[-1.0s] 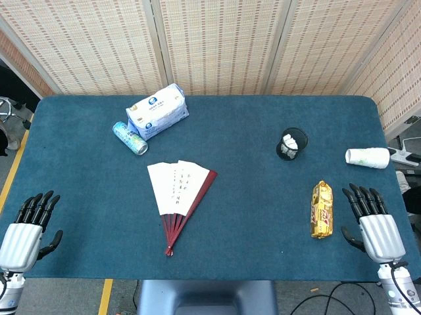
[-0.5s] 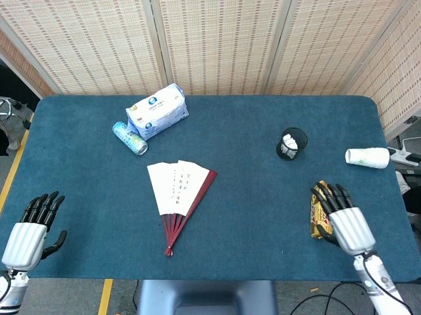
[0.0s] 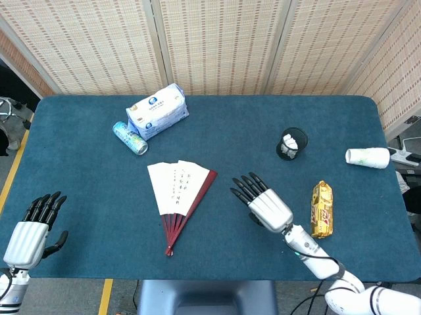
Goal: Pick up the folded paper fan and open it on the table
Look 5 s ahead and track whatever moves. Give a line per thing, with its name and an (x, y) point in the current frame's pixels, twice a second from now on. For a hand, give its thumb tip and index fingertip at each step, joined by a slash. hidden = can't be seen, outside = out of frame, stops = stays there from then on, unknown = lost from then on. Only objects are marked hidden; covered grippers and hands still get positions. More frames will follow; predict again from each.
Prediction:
paper folding fan with red ribs: (179, 196) (179, 196) (179, 196) (178, 195) (177, 191) (172, 192) (158, 187) (146, 188) (139, 191) (138, 193) (143, 188)
left robot hand: (66, 232)/(66, 196) (62, 232)/(61, 196) (60, 230)/(59, 195) (58, 230)/(57, 194) (59, 229)/(57, 194) (70, 225)/(73, 214) (107, 226)/(108, 198) (128, 211)/(123, 182) (139, 207)/(135, 184) (138, 202)/(131, 183) (129, 202)/(127, 178)
right robot hand: (251, 215)/(231, 190) (195, 209)/(185, 197) (193, 209)/(184, 196) (189, 207)/(181, 196) (185, 203)/(178, 190) (177, 195)/(168, 181) (168, 182)/(164, 167) (156, 184)/(153, 167) (149, 186)/(147, 171) (148, 187)/(145, 172) (154, 184)/(152, 171)

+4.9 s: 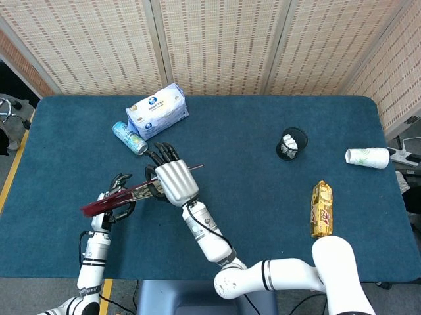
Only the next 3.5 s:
paper folding fan with red ribs: (139, 192) (158, 176) (164, 177) (168, 182) (177, 190) (194, 199) (204, 205) (202, 206)
left robot hand: (134, 202)/(130, 176) (110, 202)/(114, 185) (107, 190)/(105, 179) (103, 192)/(105, 181) (101, 201)/(103, 181) (101, 208)/(98, 180) (101, 208)/(97, 180) (106, 215)/(102, 183)
right robot hand: (149, 186)/(147, 171) (174, 180)/(170, 169) (187, 186)/(182, 175) (201, 200)/(194, 188) (214, 214)/(204, 202) (228, 225)/(215, 209) (244, 227)/(227, 204) (256, 227)/(240, 207)

